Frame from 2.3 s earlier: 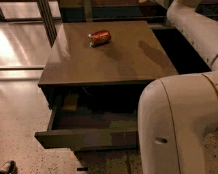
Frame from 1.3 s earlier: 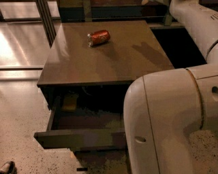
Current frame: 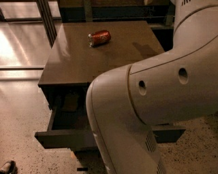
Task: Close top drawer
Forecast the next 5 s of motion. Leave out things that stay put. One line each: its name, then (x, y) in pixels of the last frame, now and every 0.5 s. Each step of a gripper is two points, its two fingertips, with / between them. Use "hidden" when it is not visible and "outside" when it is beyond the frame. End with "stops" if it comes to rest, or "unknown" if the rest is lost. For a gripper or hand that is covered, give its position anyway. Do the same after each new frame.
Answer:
robot gripper with yellow fingers: (145, 4)/(138, 0) (143, 4)/(142, 0) (139, 2)/(146, 0) (138, 1)/(145, 0) (137, 2)/(146, 0) (137, 2)/(146, 0) outside outside outside outside outside

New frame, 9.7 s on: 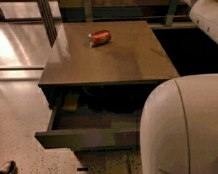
robot gripper with yellow fingers: outside outside outside outside outside outside outside (153, 6)/(157, 0) (154, 6)/(157, 0) (155, 7)/(156, 0) (156, 10)/(154, 0)

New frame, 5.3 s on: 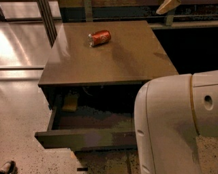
robot gripper with yellow fingers: (157, 12)/(153, 0) (159, 16)/(152, 0) (162, 19)/(152, 0) (164, 22)/(150, 0) (165, 23)/(149, 0) (165, 24)/(145, 0) (167, 24)/(141, 0) (168, 25)/(137, 0) (169, 25)/(134, 0) (170, 26)/(132, 0) (171, 26)/(131, 1)

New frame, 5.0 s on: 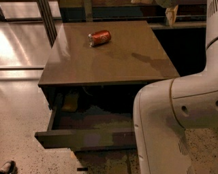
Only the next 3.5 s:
robot gripper with yellow fingers: (171, 26)/(131, 1) (172, 22)/(132, 0) (172, 16)/(132, 0) (174, 11)/(130, 3) (175, 10)/(129, 3) (175, 10)/(130, 2) (174, 12)/(131, 1) (173, 13)/(132, 0)

